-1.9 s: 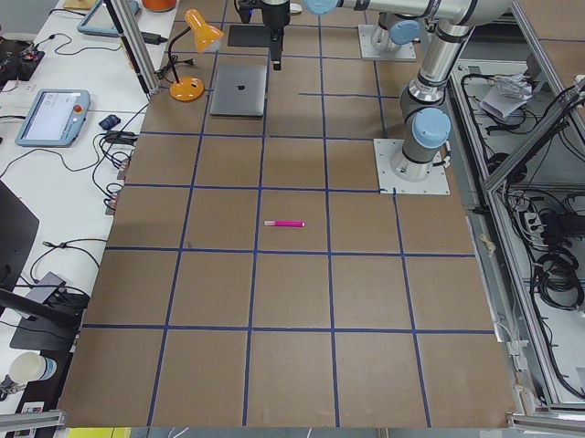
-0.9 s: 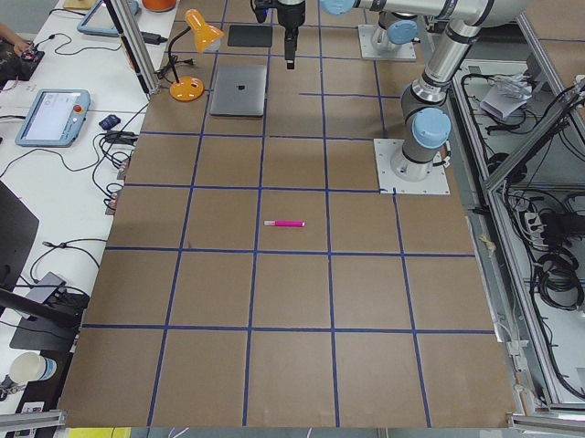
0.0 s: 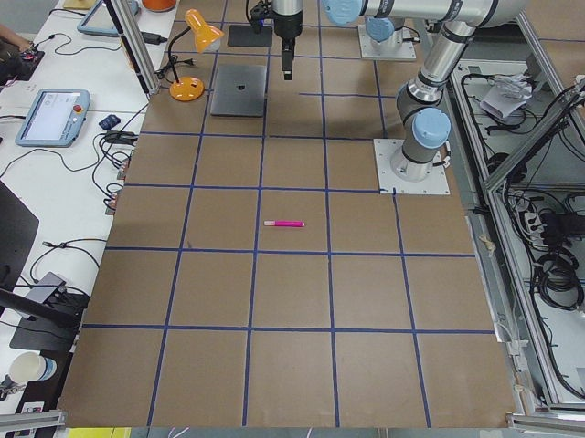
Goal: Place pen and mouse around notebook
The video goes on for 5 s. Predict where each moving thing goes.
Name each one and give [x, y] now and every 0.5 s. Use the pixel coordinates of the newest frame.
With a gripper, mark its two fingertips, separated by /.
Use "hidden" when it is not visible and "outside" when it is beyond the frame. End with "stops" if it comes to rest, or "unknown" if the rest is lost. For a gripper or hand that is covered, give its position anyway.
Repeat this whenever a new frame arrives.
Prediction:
pink pen: [284, 224] [284, 224] [284, 224] [284, 224] [284, 224] [284, 224] [284, 224] [284, 224] [277, 217] [260, 199] [254, 174]
white computer mouse: hidden hidden [291, 8] [291, 8] [291, 8] [291, 8] [290, 7] [280, 9] [267, 18] [257, 29] [252, 34]
right gripper: [288, 79]/[288, 70] [287, 126]/[287, 115] [286, 172]/[286, 160] [287, 198]/[287, 186] [288, 221]/[288, 209] [285, 230]/[285, 216] [283, 234]/[283, 221] [283, 230]/[283, 222] [276, 220]/[276, 215] [260, 202]/[260, 197] [255, 177]/[254, 173]
left gripper: outside outside outside outside [294, 13]/[294, 5] [293, 12]/[293, 4] [292, 11]/[292, 3] [282, 14]/[282, 6] [268, 24]/[268, 15] [258, 34]/[258, 25] outside

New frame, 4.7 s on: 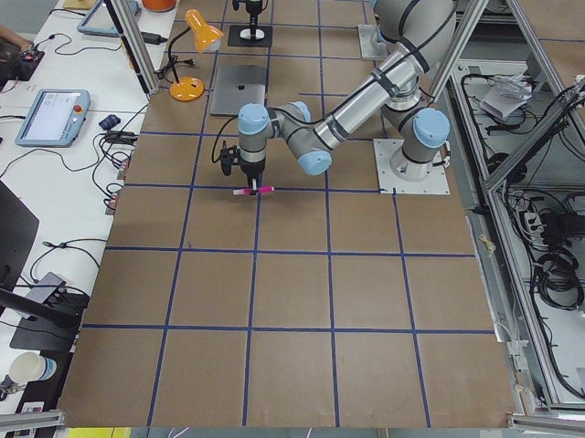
pink pen: [253, 191] [255, 162] [256, 132] [260, 108] [271, 98] [279, 95] [285, 93] stops
right gripper: [253, 193]/[253, 189] [256, 164]/[254, 160] [258, 134]/[255, 131] [263, 109]/[258, 107] [273, 99]/[269, 97] [282, 95]/[278, 94] [289, 92]/[283, 91] [291, 90]/[281, 88] [290, 90]/[278, 87] [278, 101]/[270, 94] [267, 112]/[264, 101]

